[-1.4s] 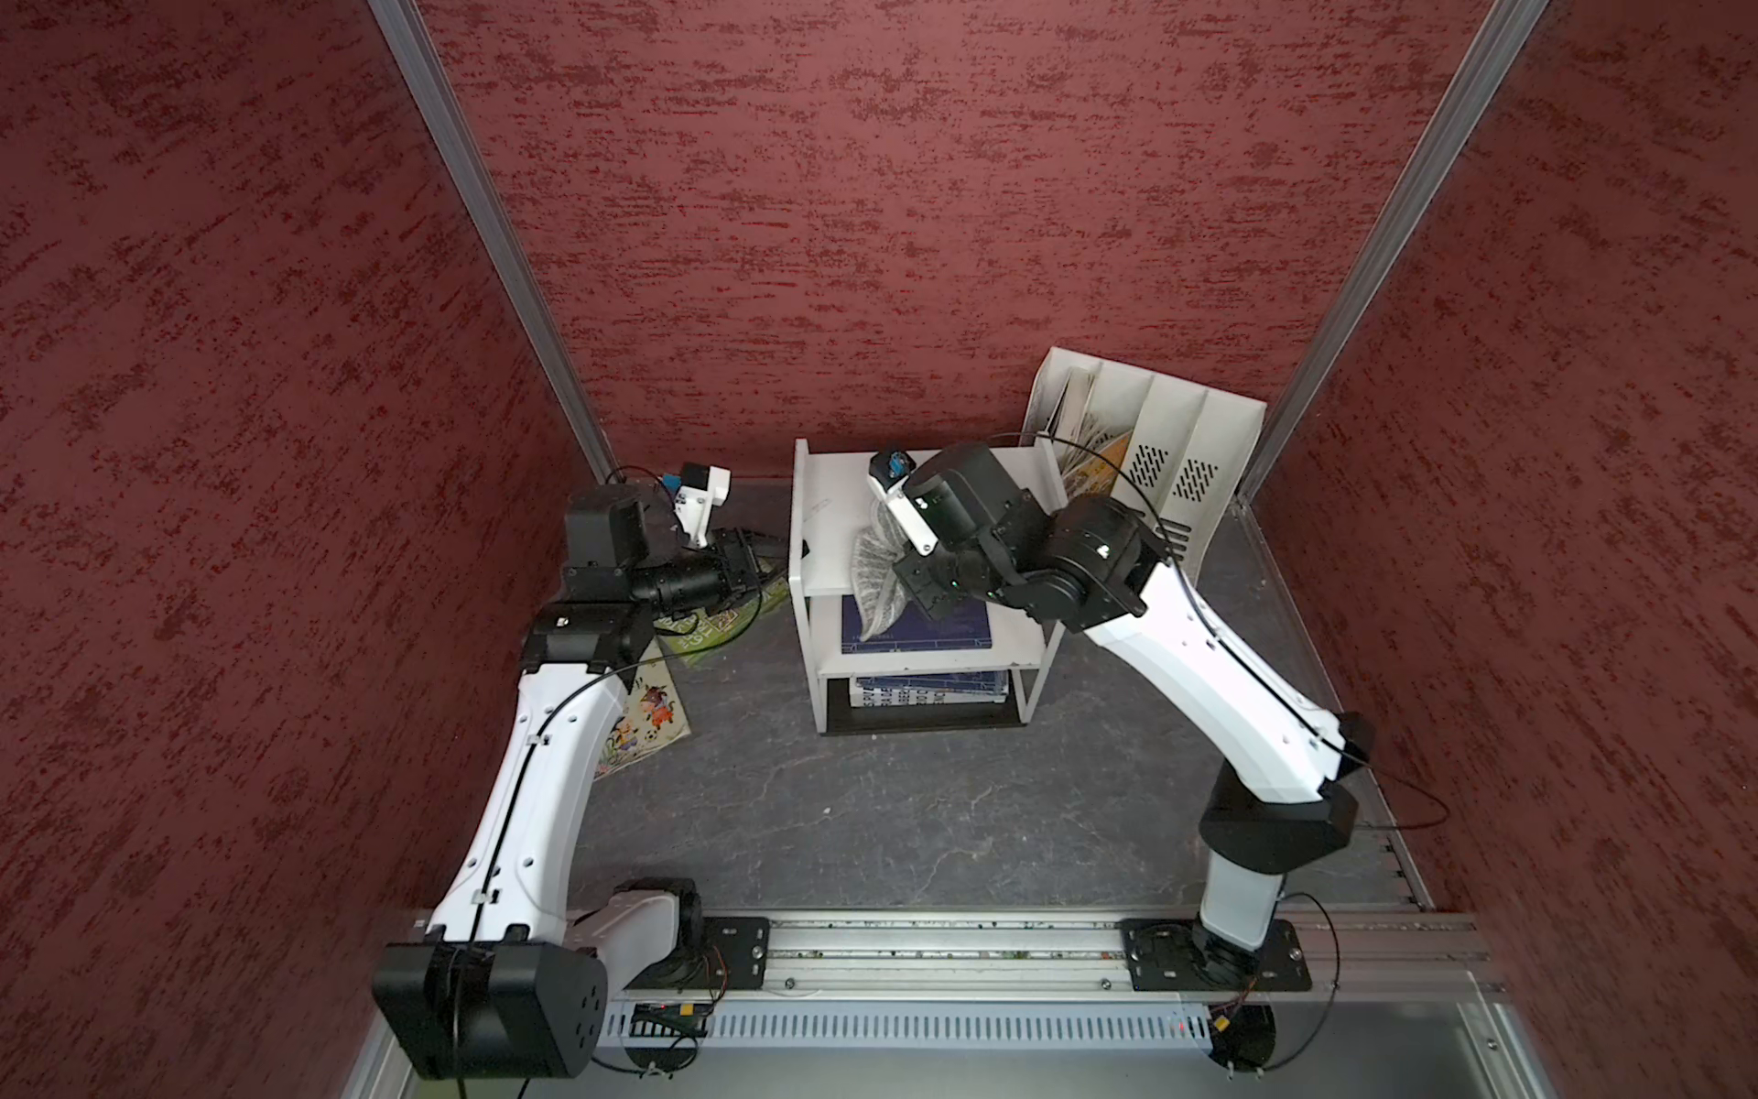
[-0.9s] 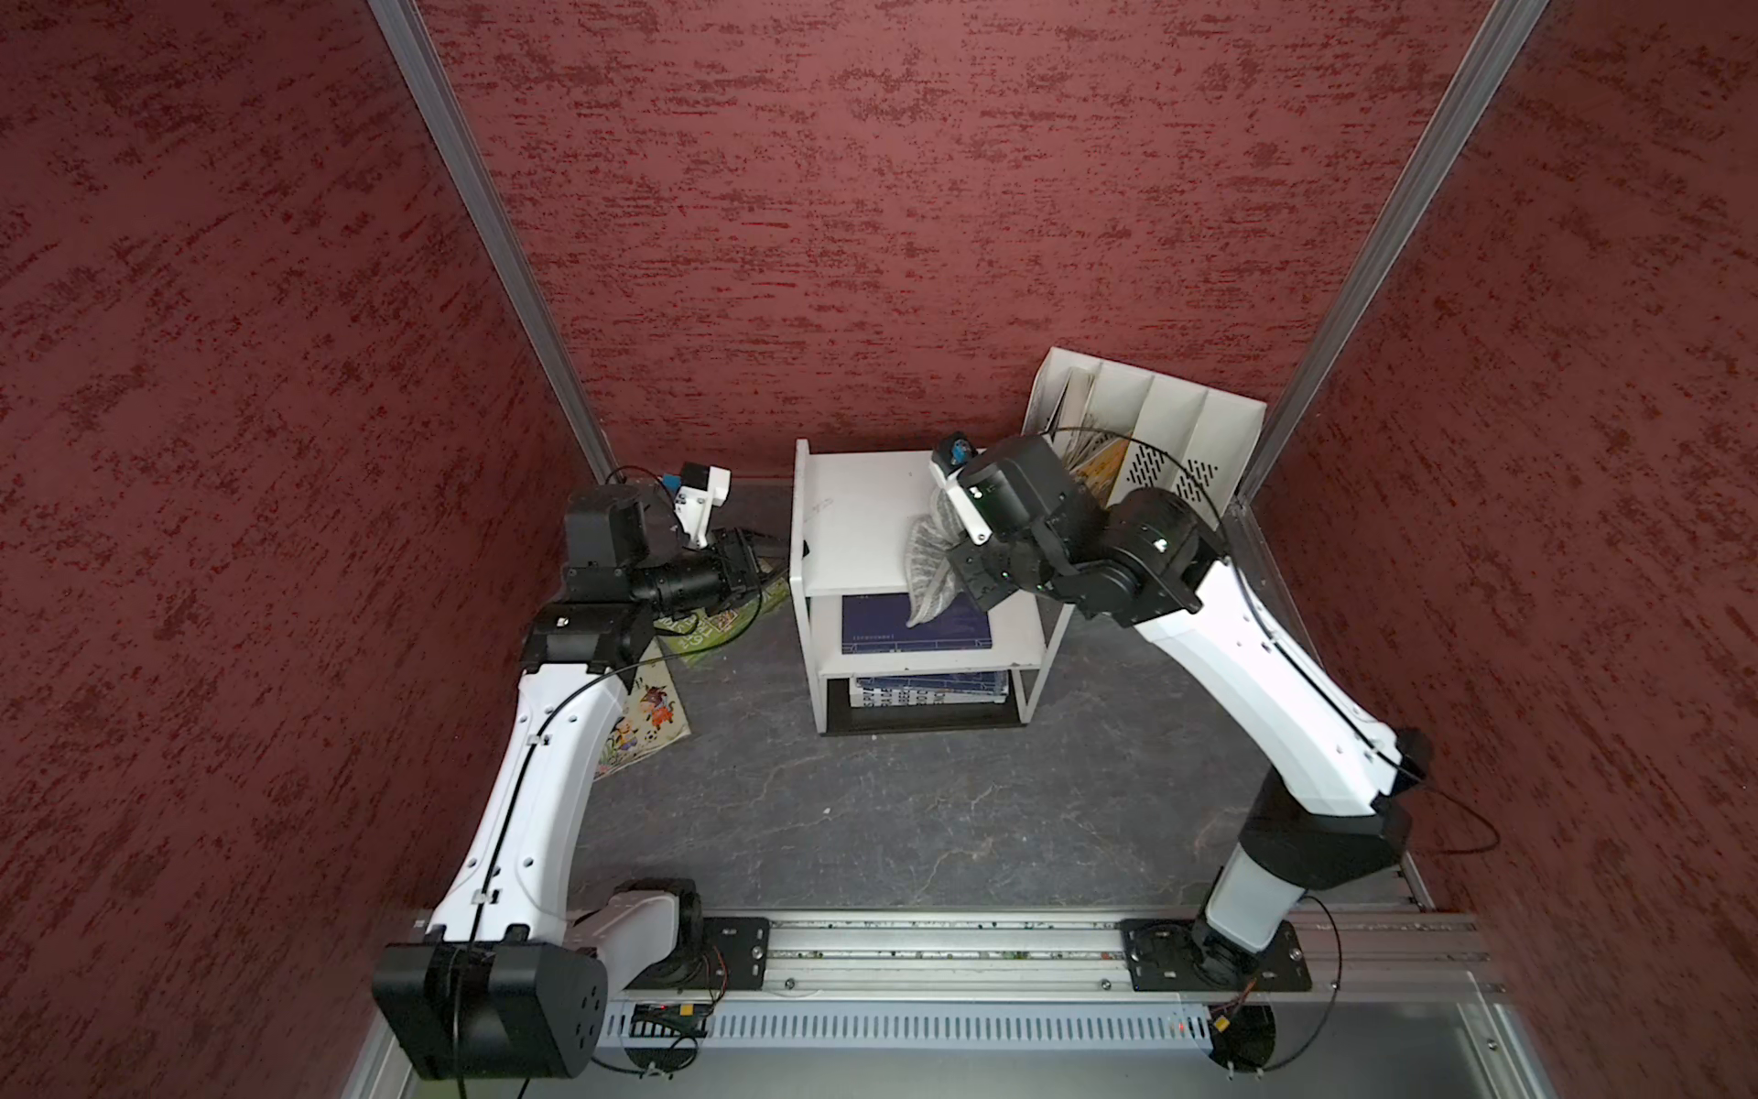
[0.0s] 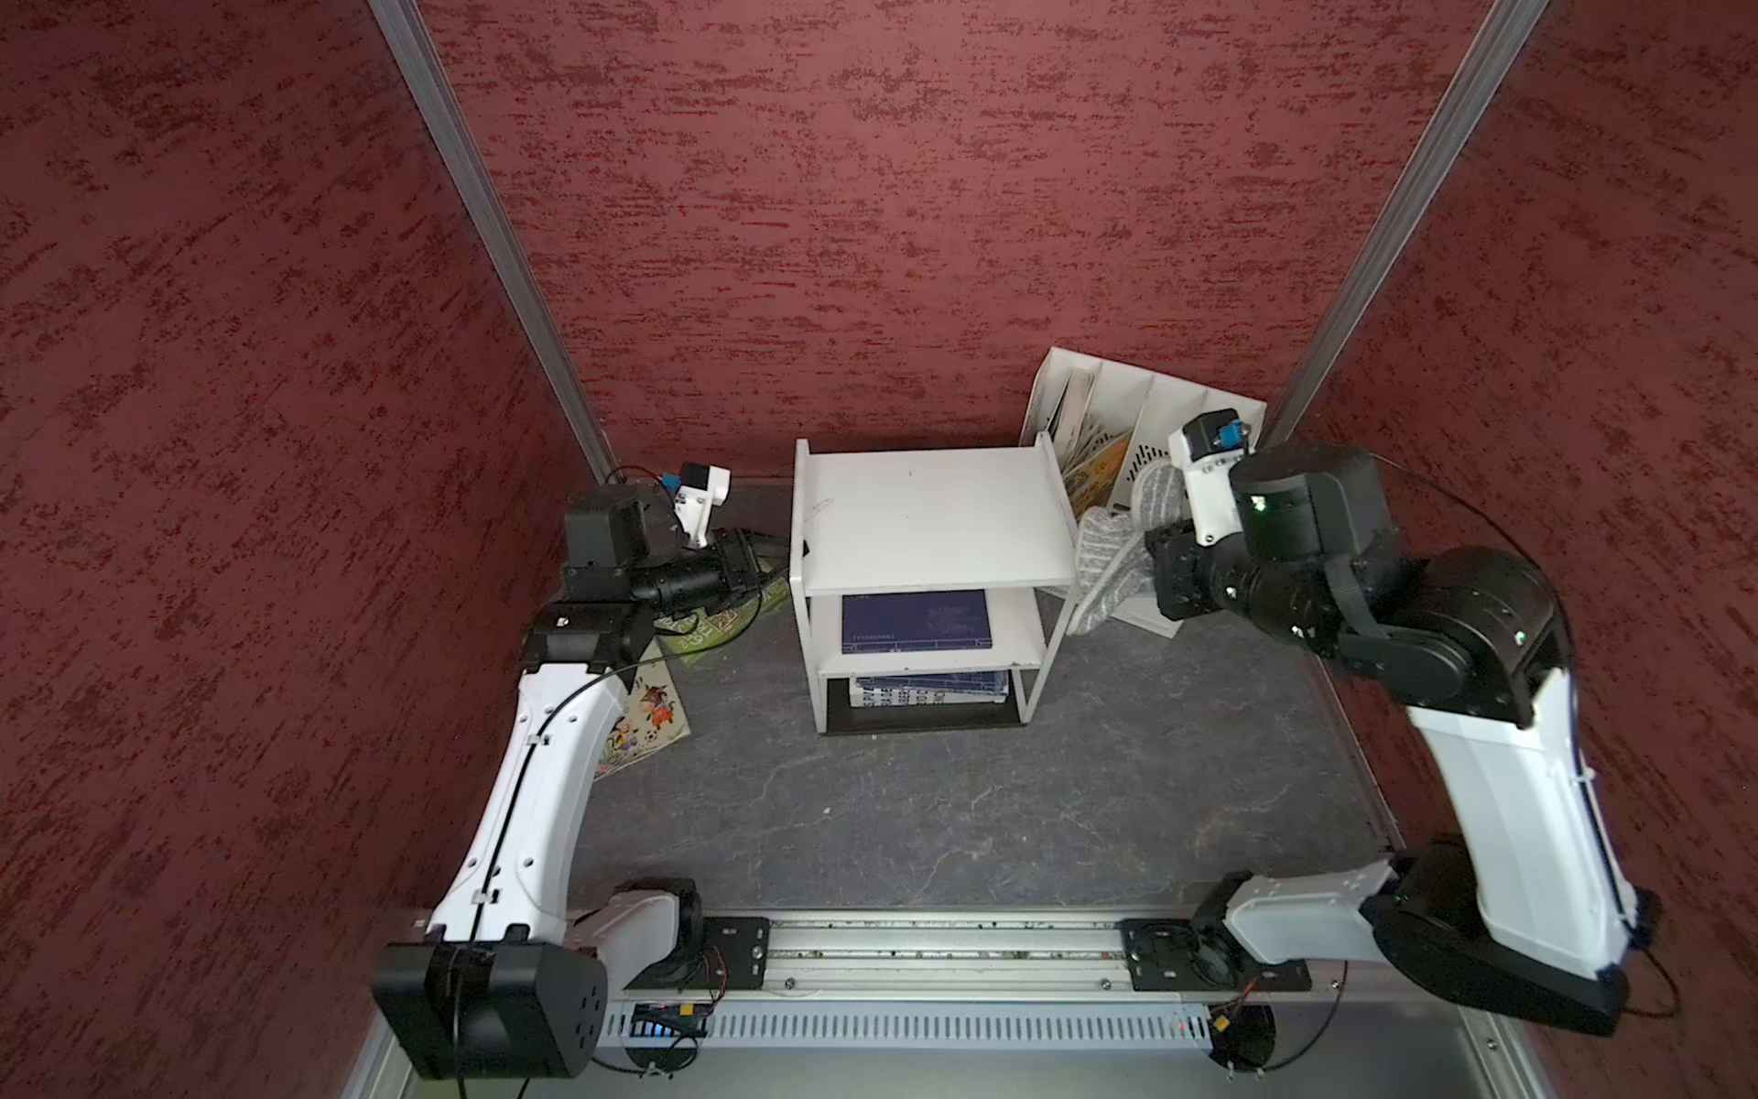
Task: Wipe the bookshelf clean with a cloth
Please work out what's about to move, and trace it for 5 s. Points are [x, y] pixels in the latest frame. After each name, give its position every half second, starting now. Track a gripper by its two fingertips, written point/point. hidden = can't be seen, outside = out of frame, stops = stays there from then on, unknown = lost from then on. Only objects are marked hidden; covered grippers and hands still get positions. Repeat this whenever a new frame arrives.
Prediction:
grey striped cloth: [1121, 552] [1090, 552] [1065, 470] [1054, 424] [1089, 449] [1151, 564] [1119, 673] [1109, 699] stops
robot's left gripper: [795, 555]/[805, 547] [795, 555]/[804, 547] [793, 553]/[803, 544] [790, 551]/[801, 541] [734, 531]/[764, 511] [680, 584]/[716, 540] [682, 611]/[714, 560] [678, 604]/[710, 553] [632, 610]/[683, 575] [635, 640]/[697, 617] [661, 630]/[726, 620]
robot's right gripper: [1149, 537]/[1158, 535] [1099, 528]/[1106, 528] [1066, 469]/[1072, 469] [1040, 424]/[1047, 424] [1090, 393]/[1097, 393] [1180, 609]/[1187, 610] [1122, 690]/[1166, 701] [1157, 614]/[1238, 629] [1185, 630]/[1259, 658] [1155, 651]/[1222, 670] [1129, 629]/[1194, 637]

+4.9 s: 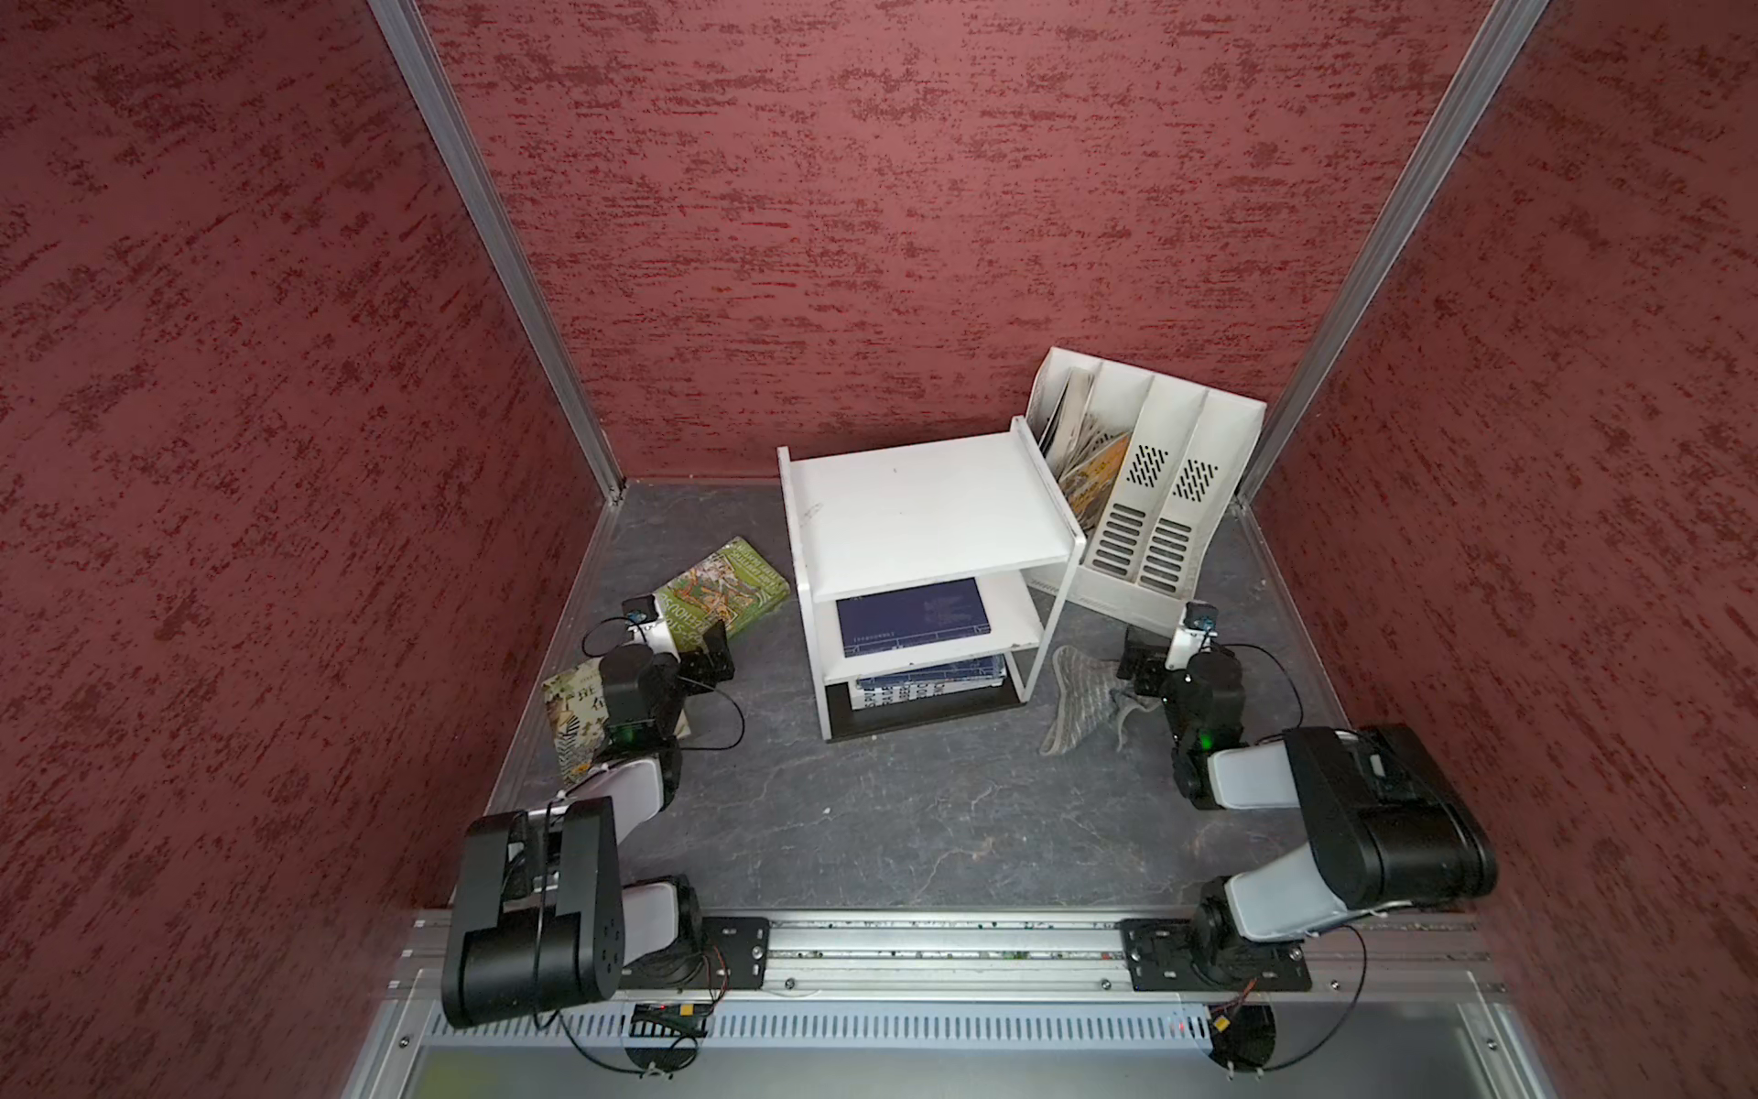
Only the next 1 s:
robot's left gripper: [658, 635]/[722, 624] [700, 619]/[762, 621] [687, 611]/[751, 608]

